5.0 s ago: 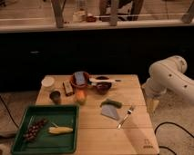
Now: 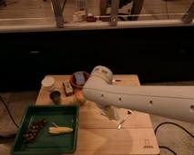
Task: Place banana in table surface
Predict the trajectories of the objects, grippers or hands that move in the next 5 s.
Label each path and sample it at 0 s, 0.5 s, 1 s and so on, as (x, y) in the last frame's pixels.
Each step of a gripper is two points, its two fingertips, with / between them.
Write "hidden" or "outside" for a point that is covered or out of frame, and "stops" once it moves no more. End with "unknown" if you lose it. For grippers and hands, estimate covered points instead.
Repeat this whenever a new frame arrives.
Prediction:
robot gripper with yellow fingers: (117, 121)/(111, 117) (113, 121)/(107, 118) (109, 122)/(103, 118) (105, 122)/(99, 119) (101, 123)/(96, 119) (97, 123)/(92, 120) (93, 124)/(88, 120) (89, 125)/(84, 121) (85, 125)/(80, 121) (81, 126)/(76, 122) (77, 126)/(72, 122)

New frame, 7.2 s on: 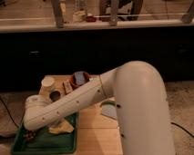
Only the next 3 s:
robot gripper with yellow fingers: (72, 131)/(69, 125) (66, 134)/(64, 127) (64, 136)/(63, 128) (62, 137)/(62, 128) (63, 137)/(63, 127) (65, 138)/(65, 126) (66, 138)/(66, 125)

